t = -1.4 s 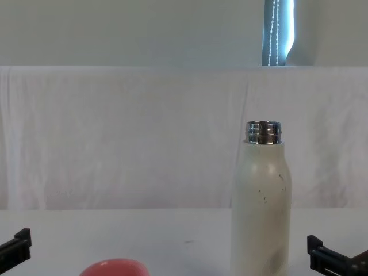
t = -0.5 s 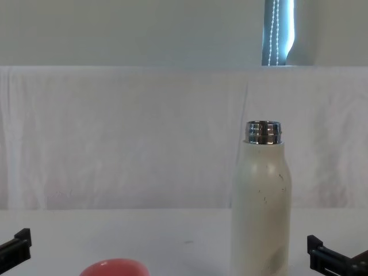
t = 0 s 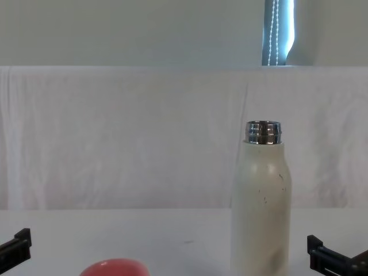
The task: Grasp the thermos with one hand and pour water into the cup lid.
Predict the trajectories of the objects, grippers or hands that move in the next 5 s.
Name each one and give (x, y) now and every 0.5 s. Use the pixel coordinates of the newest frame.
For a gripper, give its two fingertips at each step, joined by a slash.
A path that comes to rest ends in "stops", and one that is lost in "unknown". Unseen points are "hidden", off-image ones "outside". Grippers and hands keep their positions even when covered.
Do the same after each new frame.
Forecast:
robot's right gripper: (310, 232)/outside (309, 232)/outside (309, 232)/outside (309, 232)/outside (302, 232)/(362, 221) (263, 223)/(319, 216) (254, 214)/(307, 207) (245, 211)/(296, 204) (236, 207)/(286, 200) (232, 205)/(281, 199) (228, 204)/(275, 198)

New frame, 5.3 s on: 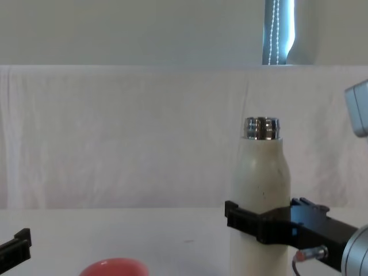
cream thermos bottle: (260, 206) (262, 190) (263, 183) (263, 183) (260, 185) (254, 184) (243, 178) (229, 184) (218, 195) (217, 202) (218, 208)
robot's right gripper: (228, 199)/(275, 195) (230, 166)/(277, 161) (230, 166)/(277, 161) (230, 167)/(278, 161) (230, 167)/(278, 161) (219, 176)/(266, 157) (209, 182)/(251, 146) (197, 199)/(234, 150) (189, 218)/(220, 162) (188, 231)/(211, 171) (190, 238)/(205, 176)

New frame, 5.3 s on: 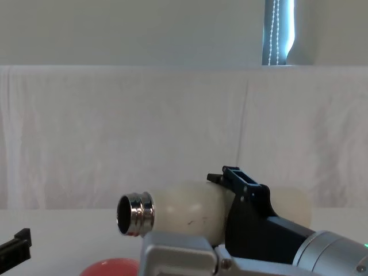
cream thermos bottle: (218, 213) (223, 216) (226, 216) (227, 213) (228, 213) (227, 211) (226, 200) (229, 195) (243, 185) (267, 178) (275, 184)
robot's right gripper: (192, 243)/(204, 182) (198, 248)/(206, 189) (203, 246)/(208, 187) (204, 244)/(209, 185) (204, 244)/(210, 186) (201, 241)/(211, 182) (197, 227)/(218, 169) (199, 218)/(224, 162) (212, 202)/(250, 152) (228, 180)/(277, 150) (237, 174)/(287, 162)

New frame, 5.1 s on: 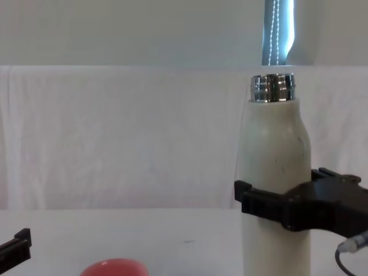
cream thermos bottle: (275, 186) (279, 195) (262, 196) (235, 194) (219, 190) (213, 191) (216, 198) (216, 203) stops
robot's right gripper: (237, 178)/(287, 166) (240, 190)/(291, 181) (227, 189)/(276, 181) (199, 185)/(247, 176) (188, 181)/(235, 172) (182, 182)/(227, 174) (186, 190)/(231, 182) (186, 196)/(231, 189) (188, 198)/(232, 192) (185, 199)/(229, 192) (185, 199)/(229, 192)

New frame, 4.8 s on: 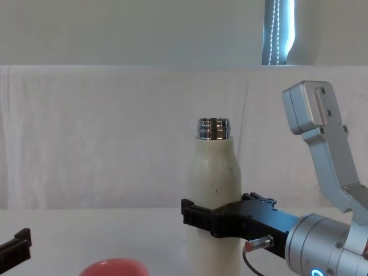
cream thermos bottle: (214, 205) (216, 205) (216, 205) (219, 205) (223, 205) (220, 206) stops
robot's right gripper: (185, 198)/(229, 191) (186, 198)/(230, 191) (187, 198)/(232, 191) (192, 199)/(238, 192) (200, 199)/(247, 192) (207, 199)/(255, 192) (219, 203)/(268, 195) (247, 209)/(298, 199) (273, 228)/(327, 212) (282, 235)/(339, 220) (290, 241)/(349, 227)

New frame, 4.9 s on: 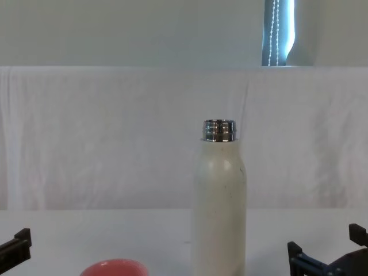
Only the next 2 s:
robot's right gripper: (289, 238)/(348, 224) (294, 252)/(353, 239) (294, 257)/(353, 244) stops

